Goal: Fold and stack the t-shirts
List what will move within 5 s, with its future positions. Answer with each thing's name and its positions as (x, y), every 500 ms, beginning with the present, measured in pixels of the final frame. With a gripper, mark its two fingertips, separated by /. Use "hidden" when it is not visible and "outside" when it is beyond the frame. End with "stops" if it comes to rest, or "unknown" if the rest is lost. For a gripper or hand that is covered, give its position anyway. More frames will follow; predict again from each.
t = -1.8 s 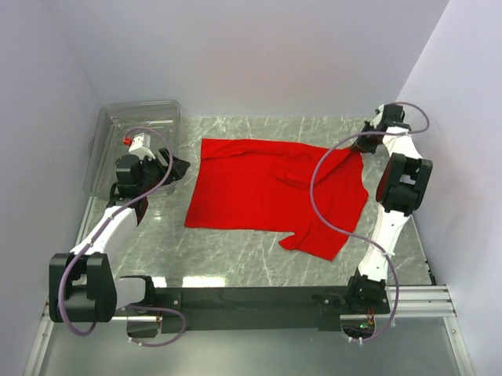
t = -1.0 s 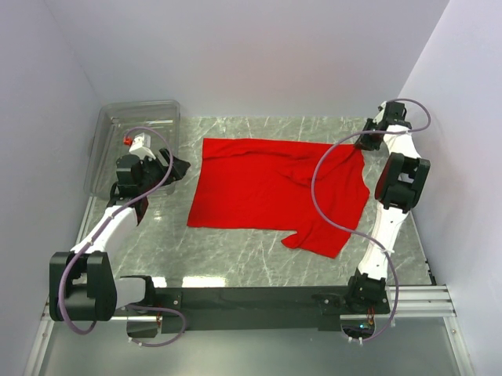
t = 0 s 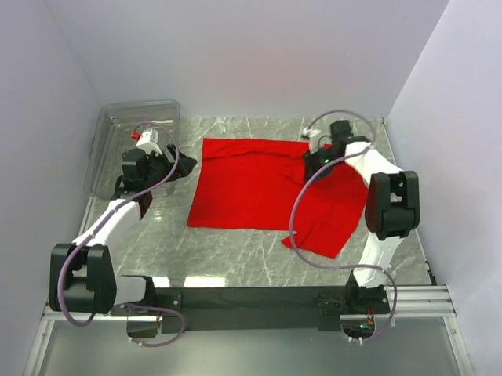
robot's left gripper: (178, 165)/(195, 161) (175, 167)/(192, 163) (173, 167)/(191, 163) (171, 168)/(189, 164) (171, 170)/(189, 166) (170, 170)/(188, 167) (169, 172)/(187, 168) (171, 174)/(189, 169) (190, 152)/(205, 145) (196, 142)/(211, 135) (198, 138)/(212, 131)
robot's right gripper: (305, 181)/(310, 177) (302, 184)/(307, 180) (305, 186)/(309, 182) (308, 185)/(308, 185) (306, 184)/(306, 184) (307, 194)/(307, 194) (309, 196)/(309, 196) (314, 178)/(323, 173) (339, 154)/(348, 157) (348, 138)/(356, 143) (349, 143)/(356, 147)

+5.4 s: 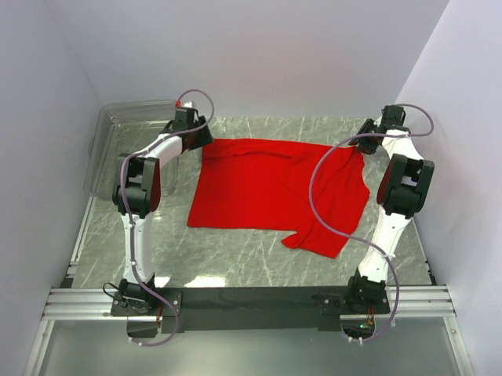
robot's left gripper: (201, 145)/(213, 140) (200, 149)/(210, 146) (201, 150)/(209, 147) (205, 149)/(205, 149) (201, 147)/(201, 147) (197, 148)/(206, 146) (198, 138)/(208, 135) (200, 142)/(209, 139) (204, 143)/(211, 139) (205, 138)/(206, 138) (203, 138)/(203, 138)

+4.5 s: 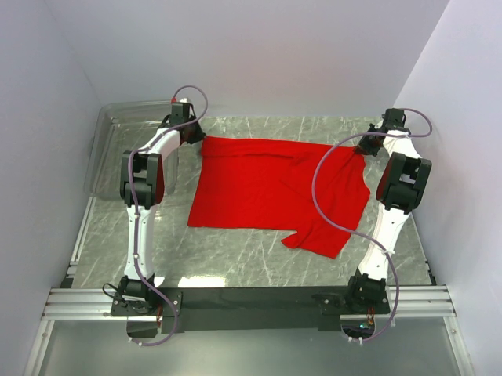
robot's left gripper: (205, 138)/(205, 137) (203, 138)/(203, 138) (202, 137)/(203, 136) (198, 132)/(209, 125) (196, 124)/(210, 120) (175, 187)/(194, 182) (178, 208)/(193, 199) (181, 224)/(193, 215) (184, 222)/(195, 214) (186, 222)/(197, 214) (194, 223)/(195, 222)
robot's right gripper: (354, 151)/(354, 151) (355, 151)/(355, 151) (355, 149)/(355, 149) (352, 146)/(360, 151) (337, 174)/(346, 173) (342, 234)/(344, 223) (333, 253)/(332, 241) (345, 242)/(347, 232) (348, 237)/(351, 228) (350, 235)/(351, 230) (351, 230)/(351, 230)

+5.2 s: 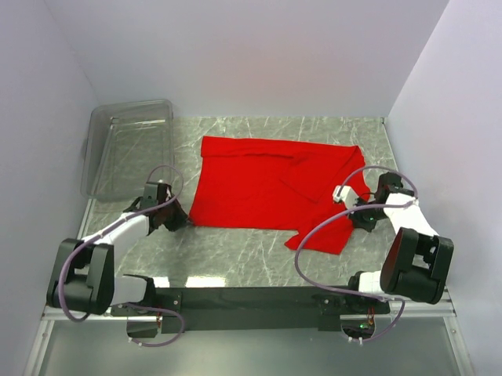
red t-shirt: (282, 190) (282, 187) (281, 182) (282, 177) (282, 179) (279, 183) (280, 182) (282, 180) stops
robot's left gripper: (192, 221)/(192, 221) (188, 207)/(188, 207) (186, 199)/(186, 199) (189, 193)/(189, 193) (191, 197)/(191, 197) (190, 214)/(190, 214) (190, 212)/(190, 212) (193, 195)/(193, 195) (197, 187)/(197, 187) (199, 183)/(199, 183) (195, 196)/(195, 196)
robot's right gripper: (354, 226)/(354, 226) (355, 218)/(355, 218) (359, 205)/(359, 205) (359, 193)/(359, 193) (357, 212)/(357, 212) (358, 221)/(358, 221) (359, 217)/(359, 217) (359, 205)/(359, 205) (359, 198)/(359, 198) (357, 197)/(357, 197) (359, 219)/(359, 219)

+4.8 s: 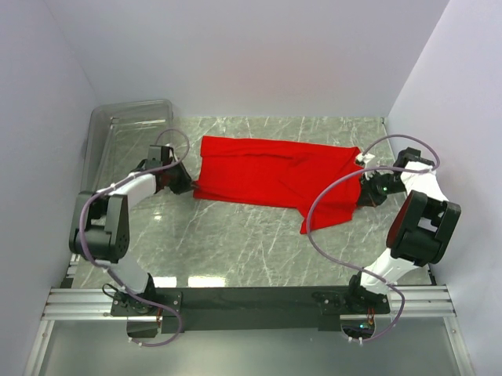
red t-shirt: (284, 177) (283, 184) (282, 185) (282, 185) (282, 185) (283, 186) (283, 190) stops
robot's left gripper: (198, 186)/(198, 186) (193, 207)/(193, 207) stops
robot's right gripper: (357, 204)/(357, 204) (358, 235)/(358, 234) (356, 221)/(359, 215) (324, 239)/(325, 230) (310, 238)/(312, 229) (307, 241)/(307, 241) (306, 252)/(305, 245) (345, 249)/(346, 243) (346, 244)/(348, 239) (345, 246)/(345, 245) (349, 234)/(349, 234)

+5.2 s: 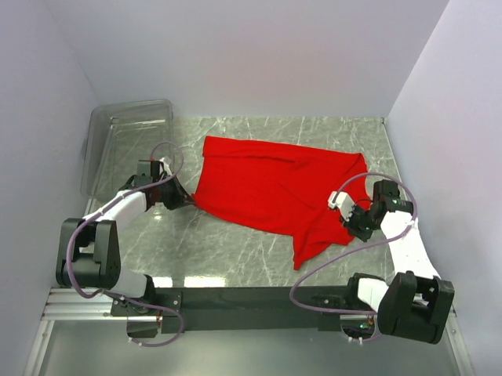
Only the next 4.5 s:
robot's left gripper: (194, 201)/(194, 201) (194, 198)/(194, 198) (194, 199)/(194, 199) (193, 198)/(193, 198) (189, 204)/(189, 204) (185, 220)/(188, 218) (174, 195)/(192, 196) (177, 214)/(188, 232) (186, 214)/(194, 231) (186, 217)/(192, 230)
robot's right gripper: (349, 234)/(349, 234) (346, 248)/(349, 242) (344, 242)/(344, 242) (346, 230)/(346, 230) (352, 222)/(352, 222) (350, 221)/(350, 221) stops

